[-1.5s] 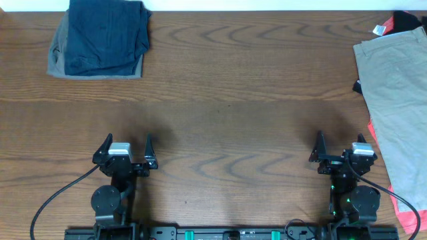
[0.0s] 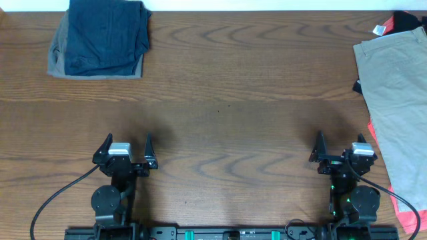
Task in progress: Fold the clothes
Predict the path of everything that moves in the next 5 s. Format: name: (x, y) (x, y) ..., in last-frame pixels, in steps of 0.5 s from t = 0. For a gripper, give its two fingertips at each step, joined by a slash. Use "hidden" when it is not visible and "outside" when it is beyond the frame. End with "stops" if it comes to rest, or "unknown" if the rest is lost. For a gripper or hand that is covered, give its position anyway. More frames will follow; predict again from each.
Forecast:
robot's right gripper: (321, 132)/(358, 134) (321, 132)/(358, 134) (306, 134)/(334, 132) (307, 143)/(327, 125) (318, 77)/(353, 73) (343, 35)/(382, 36) (347, 63)/(377, 58) (356, 71)/(386, 66) (354, 73)/(384, 69) (363, 76)/(391, 73) (368, 75)/(378, 75)

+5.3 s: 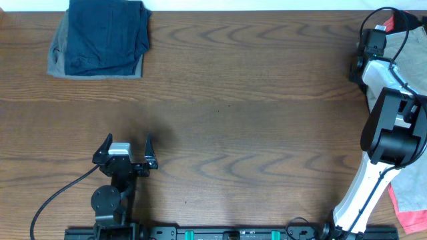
robot's right gripper: (371, 74)/(375, 74) (375, 71)/(375, 71) (366, 70)/(379, 71) (360, 66)/(376, 67) (364, 65)/(380, 67) (372, 67)/(372, 67) (385, 57)/(385, 57) (394, 54)/(394, 54) (379, 63)/(380, 63) (365, 66)/(377, 68) (363, 62)/(379, 65)

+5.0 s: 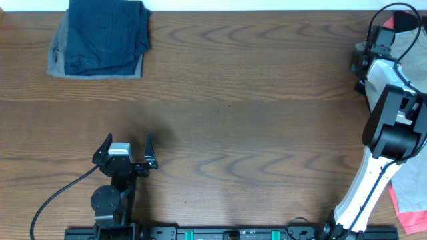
robot's right gripper: (363, 62)/(379, 65) (373, 64)/(373, 64) (379, 65)/(379, 65) (413, 45)/(413, 45) (393, 60)/(393, 60) (372, 66)/(381, 68) (366, 66)/(380, 69) (376, 66)/(376, 66) (381, 63)/(381, 63) (407, 48)/(407, 48) (405, 51)/(405, 51)

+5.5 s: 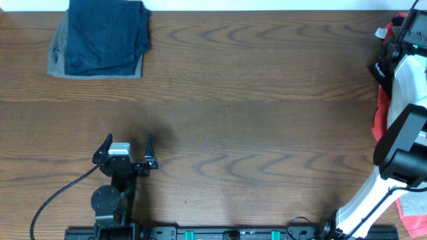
khaki shorts: (410, 113) (409, 113) (408, 113) (407, 113) (406, 113) (398, 113) (362, 113) (313, 114) (244, 116) (230, 117) (230, 117)
robot's right gripper: (405, 51)/(405, 51) (405, 49)/(405, 49) (405, 49)/(406, 49) (404, 48)/(404, 48) (395, 55)/(395, 55) (387, 55)/(387, 55) (340, 26)/(340, 26) (224, 33)/(224, 33) (152, 79)/(170, 69) (216, 71)/(249, 68) (273, 92)/(304, 101)

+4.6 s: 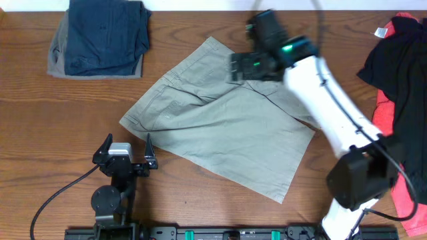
robot's left gripper: (112, 136)/(148, 136) (112, 136)/(148, 136) (112, 136)/(149, 136) (112, 136)/(149, 136) (112, 136)/(149, 136) (112, 136)/(149, 136) (112, 136)/(148, 136) (112, 136)/(148, 136) (117, 138)/(148, 134) (107, 129)/(141, 122) (119, 120)/(150, 111)
robot's right gripper: (235, 69)/(267, 70) (278, 93)/(310, 104) (273, 133)/(308, 144) (264, 188)/(297, 198) (262, 194)/(293, 206) (267, 193)/(288, 202) (278, 195)/(279, 196) (279, 193)/(279, 193) stops

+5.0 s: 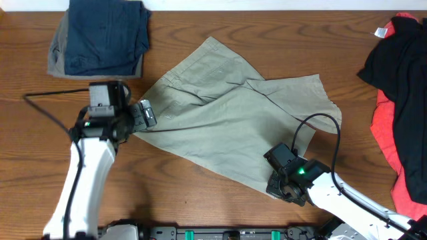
khaki shorts: (230, 117) (230, 117) (230, 117) (230, 117) (231, 118) (225, 121) (209, 125) (196, 152) (200, 159) (211, 143) (212, 115)
robot's left gripper: (119, 120)/(150, 111) (108, 130)/(135, 114) (118, 133)/(144, 118) (119, 133)/(140, 120) (129, 129)/(130, 129) (120, 122)/(121, 121) (103, 121)/(104, 120) (74, 132)/(75, 131) (48, 150)/(50, 150) (59, 107)/(60, 107) (82, 39)/(83, 38)
robot's right gripper: (279, 192)/(279, 192) (279, 192)/(279, 192) (279, 192)/(279, 192) (279, 192)/(279, 192) (279, 192)/(279, 192) (286, 183)/(286, 183) (312, 145)/(312, 145) (360, 135)/(360, 135) (410, 133)/(410, 133) outside (388, 66)/(388, 66)

